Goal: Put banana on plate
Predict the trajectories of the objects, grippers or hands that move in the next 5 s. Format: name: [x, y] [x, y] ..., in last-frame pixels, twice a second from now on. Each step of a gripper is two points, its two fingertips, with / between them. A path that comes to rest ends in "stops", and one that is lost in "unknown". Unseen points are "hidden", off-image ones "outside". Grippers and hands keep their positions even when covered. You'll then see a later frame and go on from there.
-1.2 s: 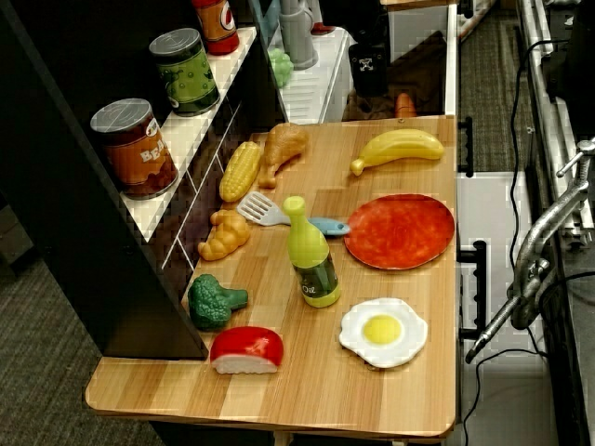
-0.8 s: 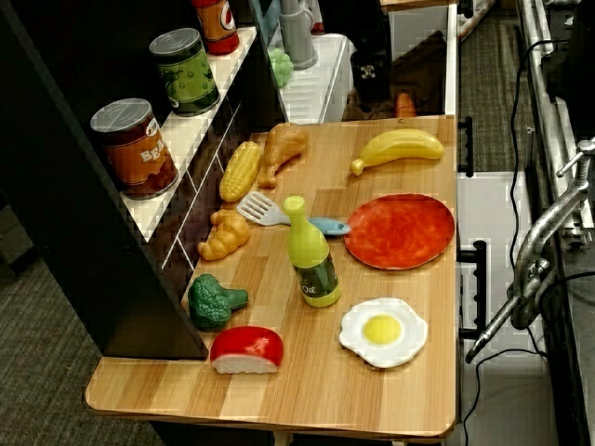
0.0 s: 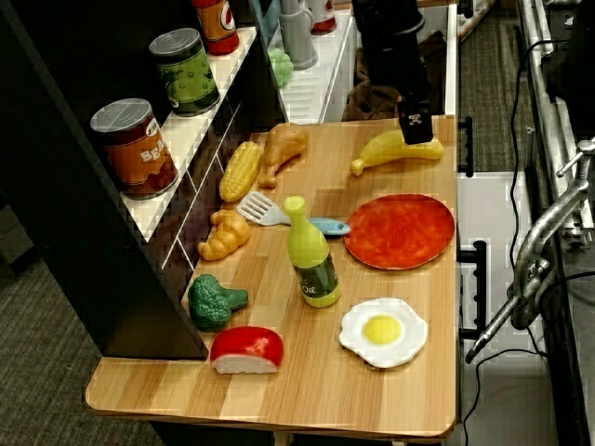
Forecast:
yellow toy banana: [398, 149] [398, 153] [399, 157] [397, 158] [390, 145] [384, 132] [396, 150] [410, 173] [412, 190] [414, 207] [414, 214]
black robot gripper: [418, 141]/[412, 106] [413, 151]/[407, 120] [407, 160]/[403, 134] [401, 165]/[397, 144] [394, 154]/[390, 132] [386, 143]/[383, 121] [398, 162]/[395, 139] [412, 186]/[408, 163] [414, 203]/[410, 179] [416, 219]/[412, 196] [416, 226]/[411, 197]

